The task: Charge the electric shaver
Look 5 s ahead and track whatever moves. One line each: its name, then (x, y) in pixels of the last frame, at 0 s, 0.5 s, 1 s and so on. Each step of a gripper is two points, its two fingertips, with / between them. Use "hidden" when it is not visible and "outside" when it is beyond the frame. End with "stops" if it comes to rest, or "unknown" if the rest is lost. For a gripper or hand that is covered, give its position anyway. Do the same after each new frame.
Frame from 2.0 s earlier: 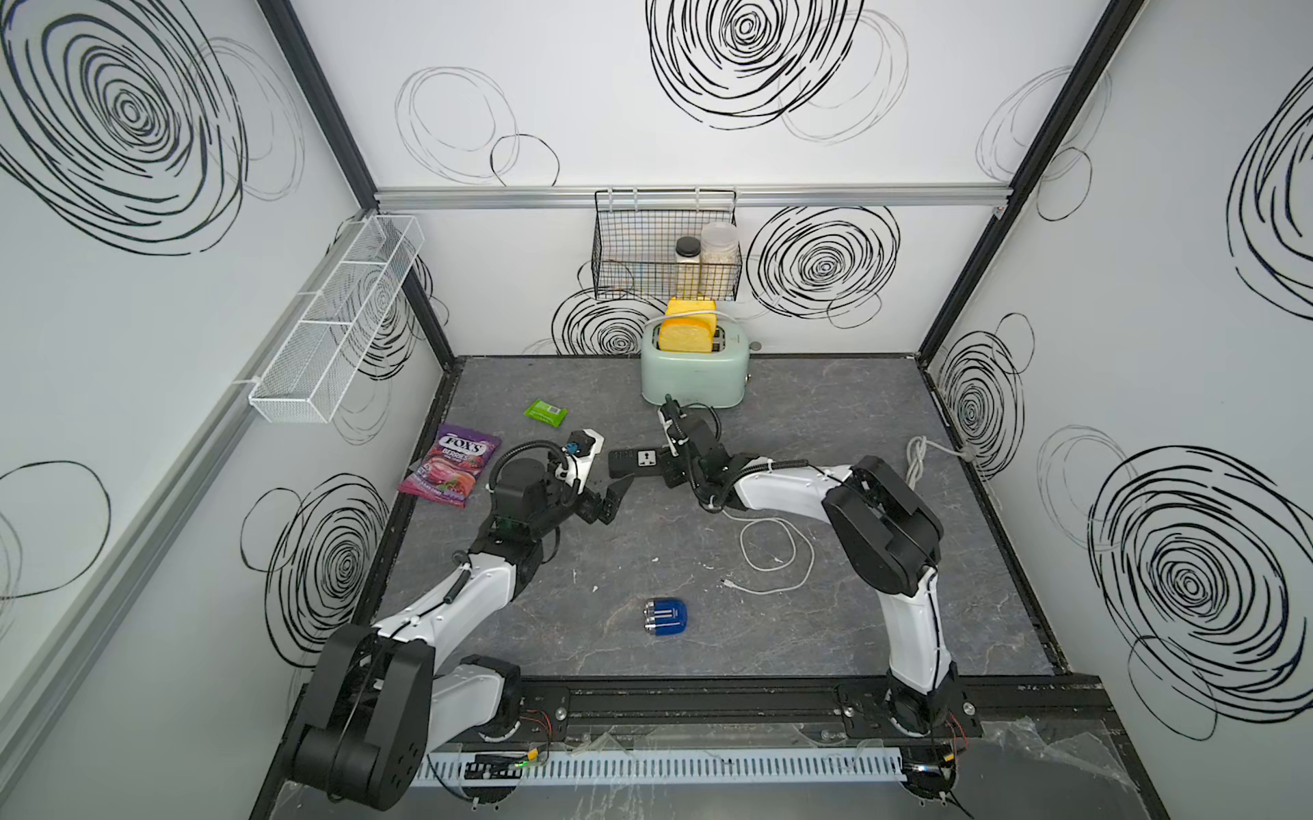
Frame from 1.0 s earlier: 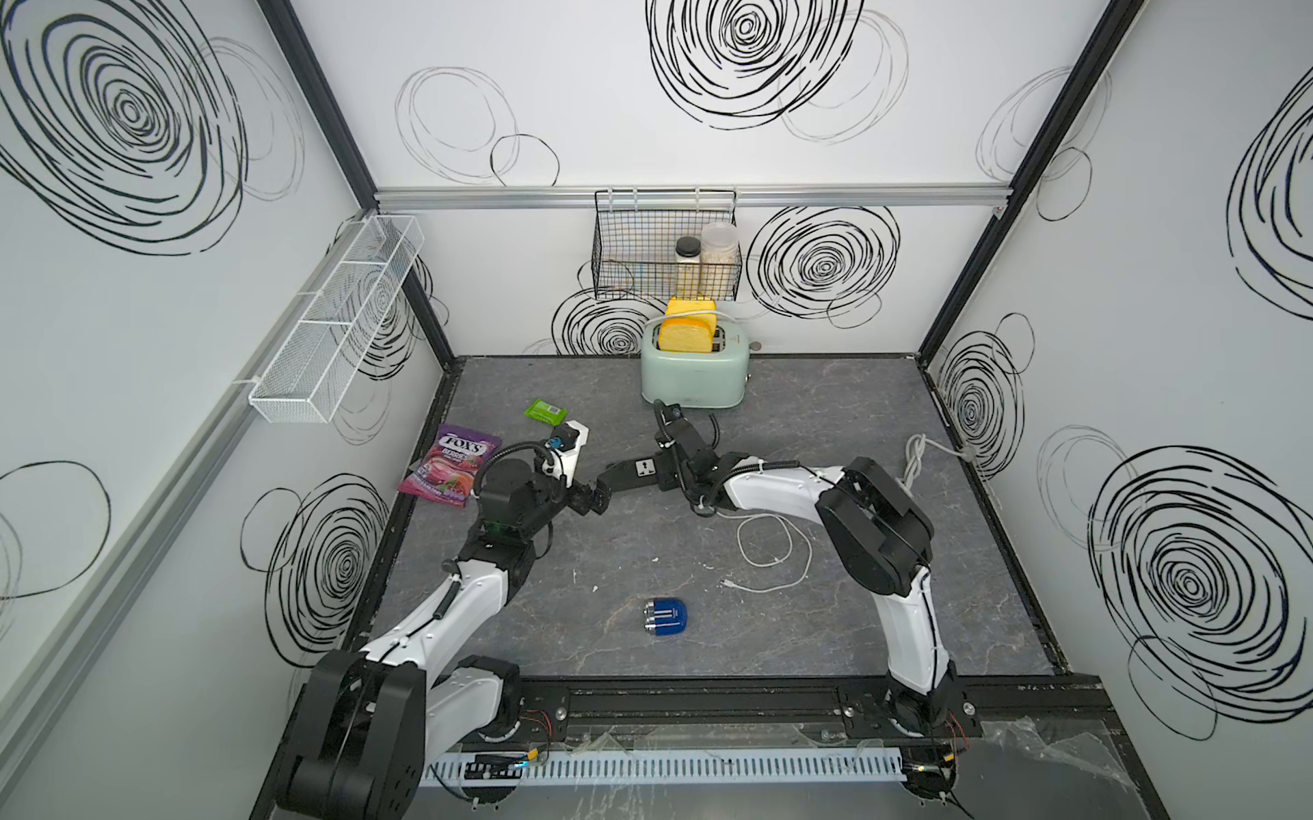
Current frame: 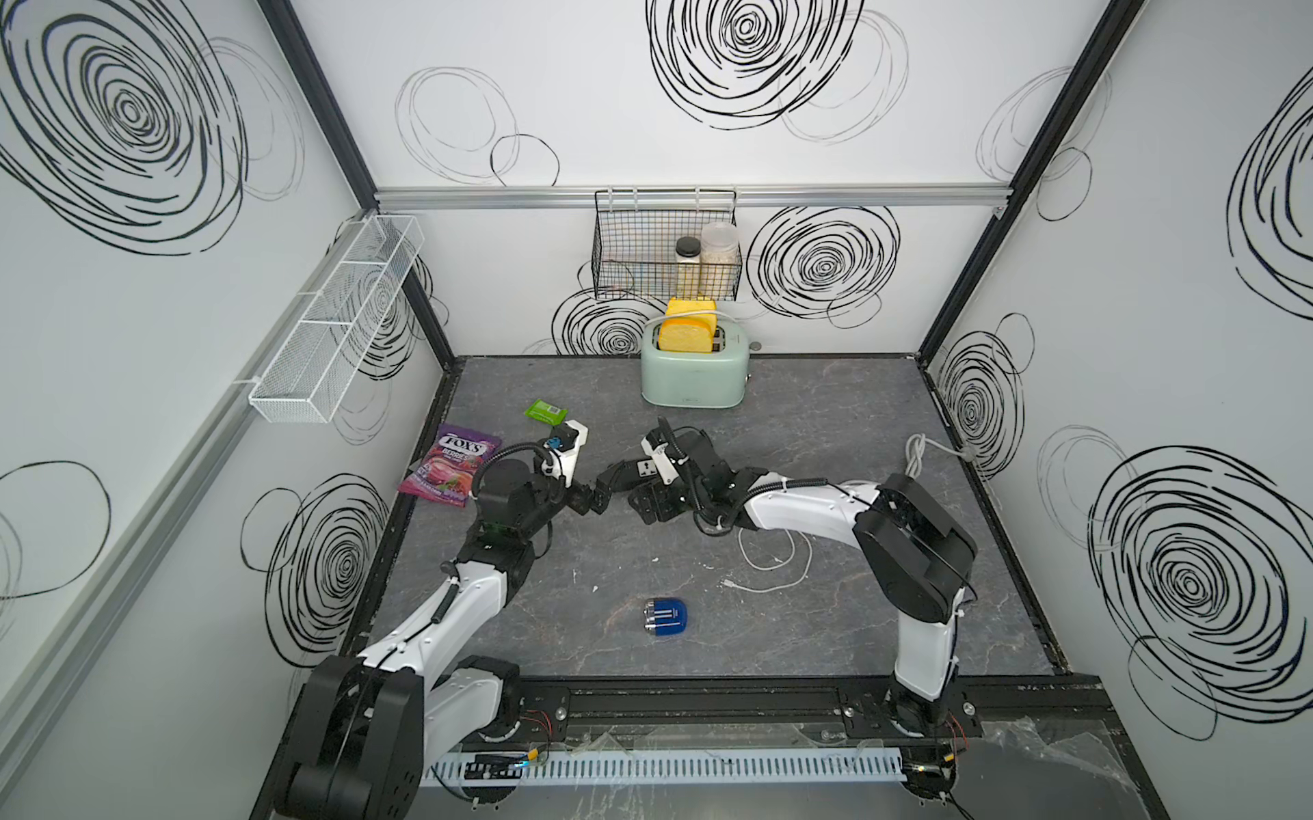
white charging cable: (767, 545) (765, 544) (758, 538) (754, 534) (745, 519) stops
robot's left gripper: (579, 437)/(621, 463) (582, 439)/(623, 466) (620, 456)/(650, 499) (630, 491)/(655, 538) (645, 497)/(667, 541) (700, 499)/(710, 531) (710, 507)/(716, 523) (712, 510)/(713, 512) stops
robot's right gripper: (632, 498)/(665, 483) (645, 519)/(661, 487) (746, 589)/(753, 553) (754, 600)/(757, 579) (746, 557)/(746, 556) (731, 508)/(732, 507) (726, 509)/(726, 508) (726, 512)/(726, 511) (726, 511)/(726, 509) (725, 517)/(733, 496) (712, 508)/(715, 498)

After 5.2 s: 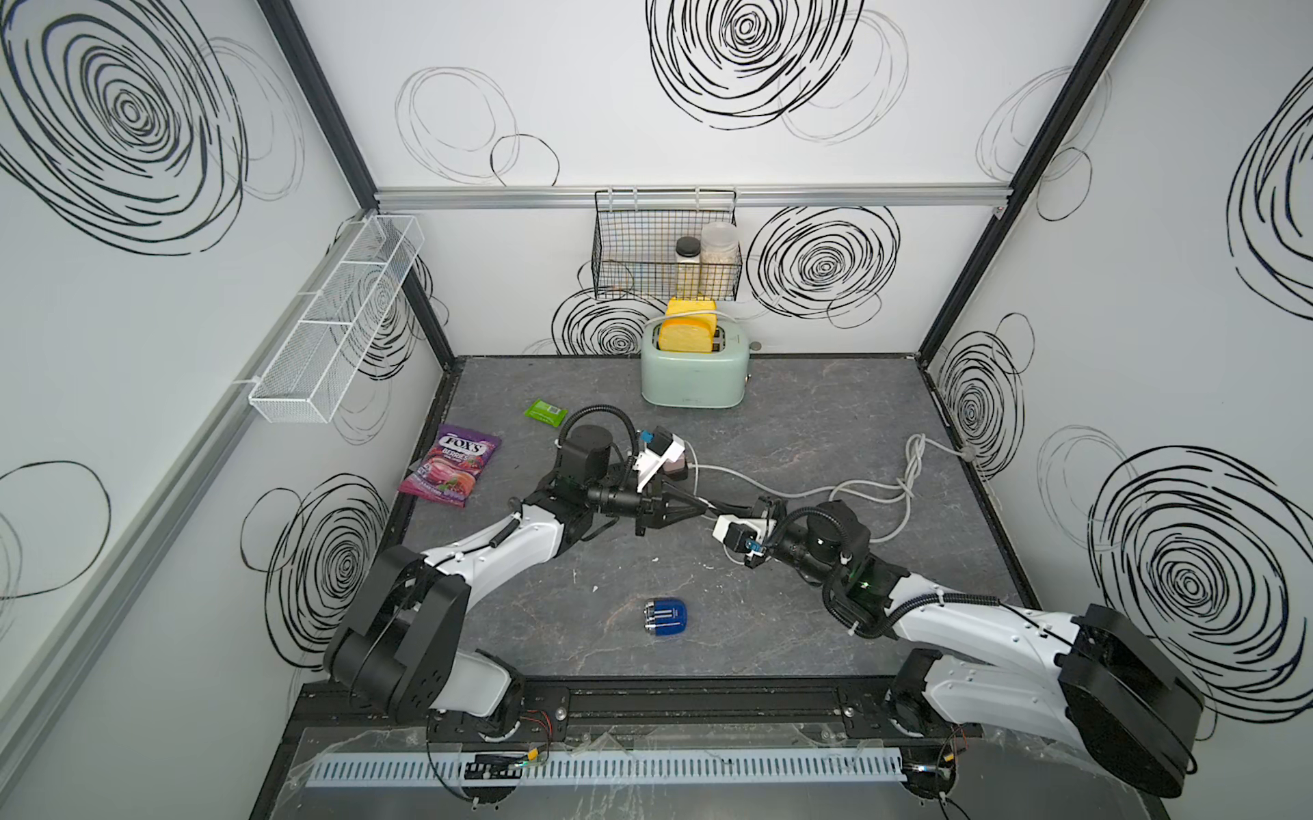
robot's left gripper: (705, 508)/(706, 510) (694, 480)/(702, 502) (701, 492)/(705, 504) (703, 499)/(703, 500) (703, 498)/(704, 500) (702, 497)/(702, 498) (700, 495)/(701, 497) (664, 468)/(684, 503) (667, 557)/(673, 615) (663, 587)/(664, 644) (671, 591)/(673, 624)
robot's right gripper: (710, 506)/(711, 504) (712, 506)/(712, 504) (712, 504)/(713, 502) (712, 504)/(713, 502) (711, 504)/(714, 496) (705, 502)/(708, 496) (706, 499)/(707, 496) (733, 471)/(735, 469) (770, 461)/(772, 459) stops

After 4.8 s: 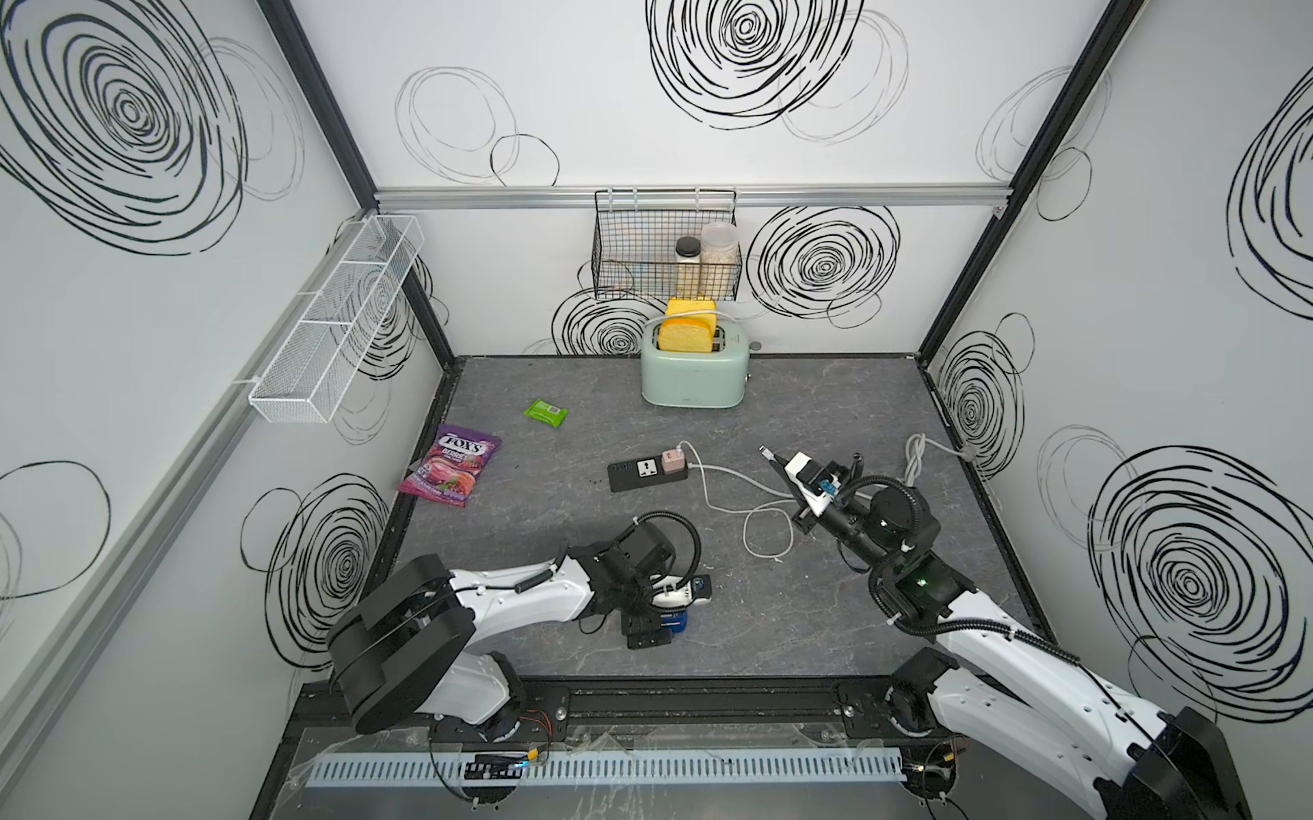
blue electric shaver: (667, 615) (679, 597) (700, 578) (704, 579) (704, 582) (704, 584) (704, 586) (704, 585) (702, 547) (693, 491) (682, 500)
robot's left gripper: (664, 584)/(668, 636) (675, 583)/(679, 616) (699, 564)/(710, 594) (698, 565)/(712, 599) (700, 564)/(716, 602) (700, 566)/(719, 604) (699, 564)/(720, 603) (700, 569)/(718, 600) (692, 554)/(709, 580) (689, 454)/(702, 481) (682, 490)/(684, 524)
robot's right gripper: (771, 461)/(773, 459) (772, 460)/(774, 458) (776, 458)/(777, 456) (778, 458)/(779, 456) (780, 456)/(782, 454) (780, 459)/(782, 457) (780, 459)/(781, 457) (779, 461)/(781, 459) (779, 458)/(780, 456) (750, 460)/(751, 458) (729, 502)/(730, 500)

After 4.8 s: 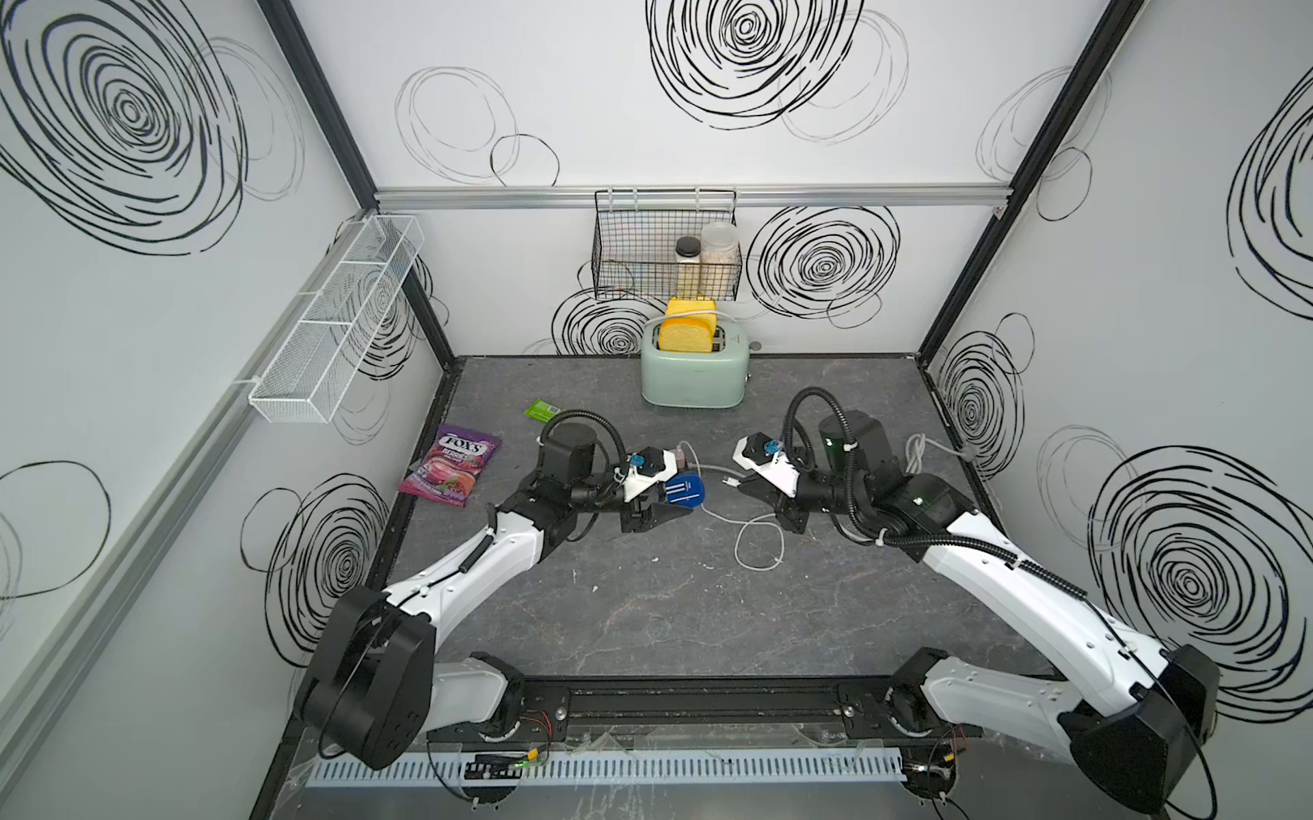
blue electric shaver: (683, 490) (679, 515) (679, 515) (679, 515) (679, 518) (680, 522) (682, 524) (683, 528) (686, 542) (691, 561) (689, 562)
robot's left gripper: (684, 475)/(690, 508) (683, 496)/(683, 531) (684, 497)/(683, 532) (685, 498)/(685, 533) (686, 501)/(685, 536) (690, 505)/(688, 540) (691, 510)/(690, 544) (691, 508)/(689, 543) (694, 541)/(697, 573) (689, 553)/(698, 581) (688, 539)/(705, 585)
robot's right gripper: (740, 488)/(741, 486) (724, 513)/(724, 510) (721, 515)/(721, 513) (717, 518)/(717, 516) (715, 521)/(716, 519) (714, 523)/(714, 521) (714, 531)/(714, 528) (726, 522)/(737, 482) (769, 464)/(809, 423) (784, 446)/(829, 411) (789, 444)/(835, 411)

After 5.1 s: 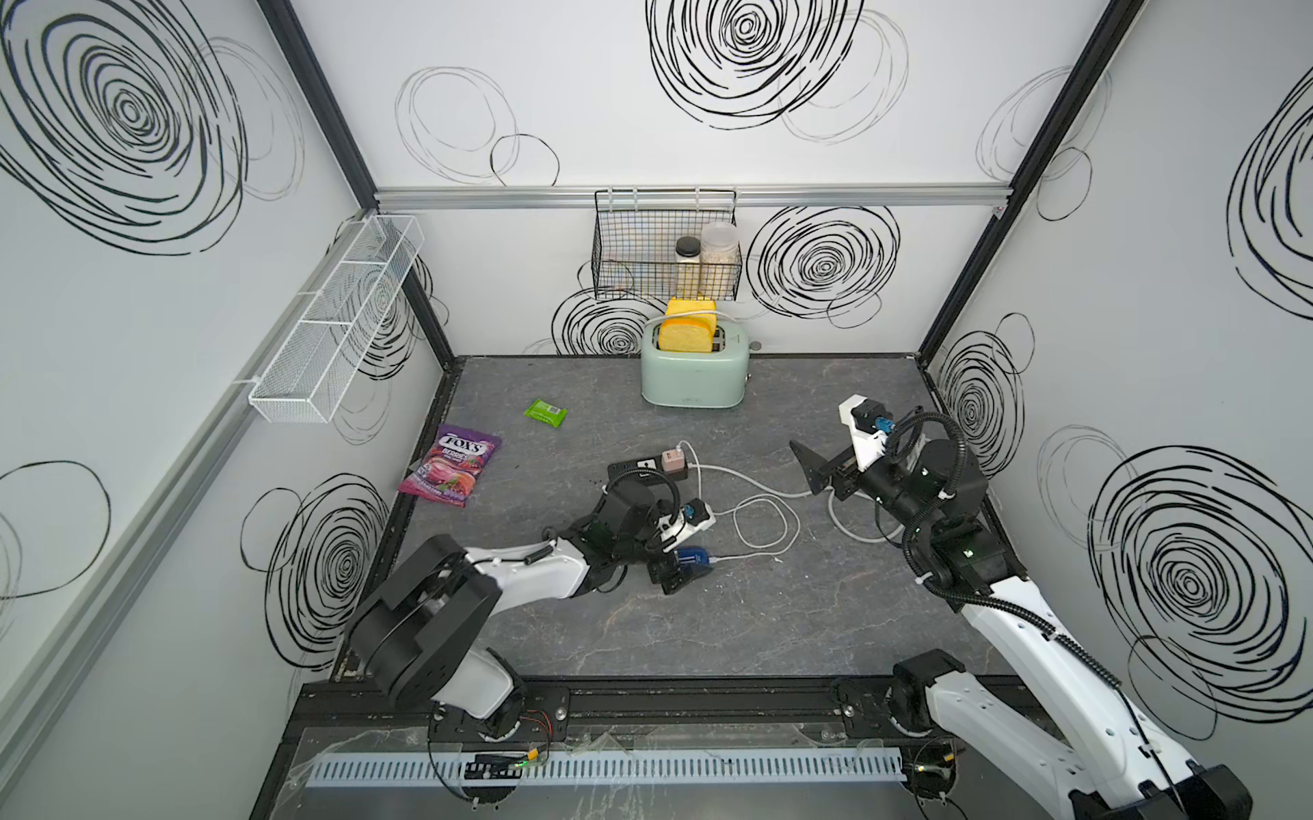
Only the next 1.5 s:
robot's left gripper: (692, 523)/(710, 570) (546, 424)/(597, 435) (512, 459)/(561, 459) (515, 464)/(564, 466)
robot's right gripper: (792, 441)/(840, 409) (873, 418)/(927, 426) (858, 461)/(908, 469) (843, 468)/(892, 469)

